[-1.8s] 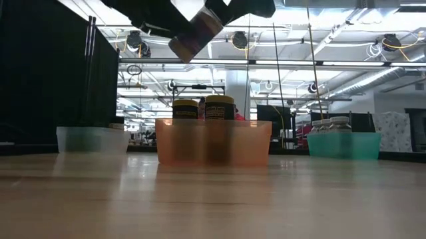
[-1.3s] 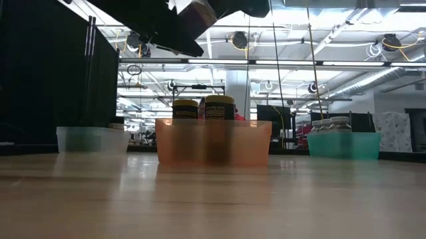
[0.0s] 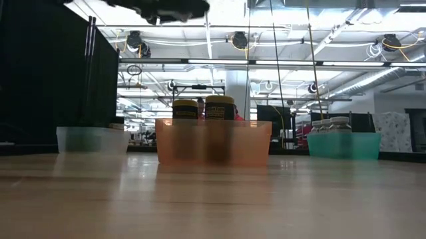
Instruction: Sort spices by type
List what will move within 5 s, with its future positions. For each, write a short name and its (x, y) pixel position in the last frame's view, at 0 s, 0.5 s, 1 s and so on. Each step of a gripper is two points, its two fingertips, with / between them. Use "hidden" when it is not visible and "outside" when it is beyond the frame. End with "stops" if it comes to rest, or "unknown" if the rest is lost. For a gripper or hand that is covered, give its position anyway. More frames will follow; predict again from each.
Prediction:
spice bottle with purple label: hidden hidden hidden hidden hidden hidden hidden (216, 3) (215, 3) (211, 8) (204, 15)
robot's left gripper: (205, 10)/(209, 5) outside outside outside outside outside (180, 5)/outside outside outside outside outside

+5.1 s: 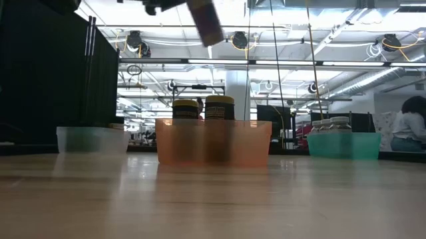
spice bottle with purple label: (203, 16) (162, 59) (124, 98) (109, 99) (97, 102) (100, 109) (97, 114) (99, 119) (101, 125) (104, 129) (106, 129)
robot's left gripper: outside (152, 35)/(163, 34) (123, 84)/(135, 83) (105, 86)/(118, 86) (91, 88)/(106, 89) (94, 95)/(108, 95) (90, 99)/(106, 101) (95, 107)/(111, 108) (94, 114)/(110, 116) (96, 115)/(112, 117) (98, 117)/(114, 119)
robot's right gripper: outside (226, 2)/(235, 6) (222, 24)/(228, 29) (224, 33)/(228, 40) (223, 39)/(228, 45) (222, 37)/(227, 43) stops

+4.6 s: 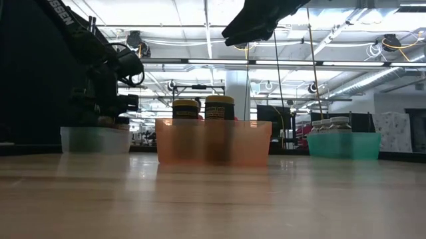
spice bottle with purple label: (104, 129) (106, 129) (108, 130) (107, 131) (107, 133) (110, 135) (112, 136) (112, 136) (112, 136) (111, 136) (108, 136)
translucent white plastic bin: (96, 140) (98, 140) (100, 140) (100, 140) (100, 140) (105, 140) (107, 140) (107, 140) (107, 140) (107, 140) (103, 140)
robot's left gripper: (97, 116)/(113, 117) (99, 117)/(114, 119) (101, 118)/(116, 121) (99, 118)/(115, 120) (99, 118)/(115, 121) (97, 116)/(118, 119) (105, 90)/(124, 90) (130, 112)/(137, 110) (131, 129)/(131, 129) (125, 132)/(126, 132) (139, 136)/(139, 136)

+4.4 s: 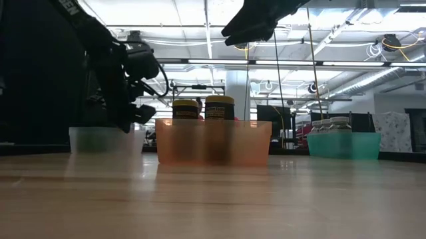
spice bottle with purple label: (112, 136) (108, 136) (105, 136) (102, 136) stops
translucent white plastic bin: (107, 140) (104, 140) (101, 140) (98, 140) (96, 140) stops
robot's left gripper: (125, 132)/(125, 132) (140, 133)/(140, 133) (132, 139)/(132, 139) (130, 137)/(131, 137) (128, 136)/(128, 136) (133, 136)/(133, 136) (132, 138)/(132, 138) (48, 6)/(48, 6) outside outside outside
robot's right gripper: (222, 35)/(226, 43) (222, 35)/(226, 43) (222, 35)/(226, 43) (222, 35)/(226, 43) (222, 35)/(226, 43) (222, 35)/(226, 43) (222, 36)/(225, 44) (219, 41)/(223, 49) (220, 42)/(225, 51) (223, 47)/(228, 56) (224, 48)/(228, 56)

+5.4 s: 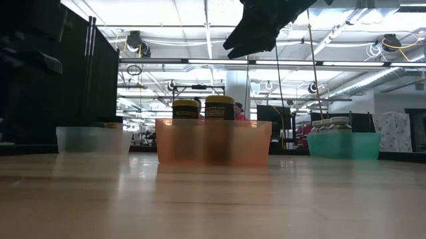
small pale spice jar: hidden hidden (186, 68) (192, 83) (202, 108) hidden hidden hidden hidden hidden hidden
robot's left gripper: outside (33, 80)/outside (174, 53)/(171, 51) (193, 88)/(192, 89) (199, 104)/(198, 105) (199, 124)/(197, 125) (202, 132)/(200, 134) (198, 110)/(196, 114) (201, 19)/(196, 6) (128, 16)/(129, 4) (133, 98)/(135, 98)
robot's right gripper: (224, 48)/(229, 57) (243, 50)/(246, 59) (272, 68)/(276, 71) (282, 65)/(286, 69) (285, 64)/(289, 68) (285, 64)/(288, 68) (285, 64)/(288, 68) (280, 61)/(283, 64) (241, 29)/(241, 32) (245, 19)/(248, 26) (244, 12)/(248, 21)

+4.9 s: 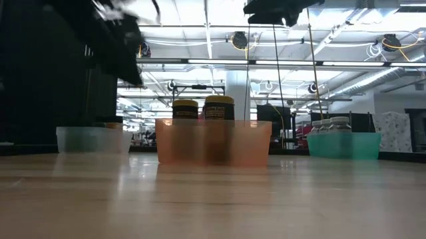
robot's left gripper: (135, 82)/(141, 81) (133, 132)/(134, 132) (129, 135)/(129, 135) (126, 135)/(126, 135) (129, 128)/(129, 128) (150, 46)/(150, 46) (111, 41)/(111, 41) (113, 63)/(113, 63) stops
robot's right gripper: (244, 11)/(248, 20) (245, 14)/(248, 21) (246, 17)/(249, 23) (245, 17)/(249, 23) (246, 18)/(249, 24) outside/(261, 4) (325, 2)/(321, 12) (339, 20)/(334, 25) stops

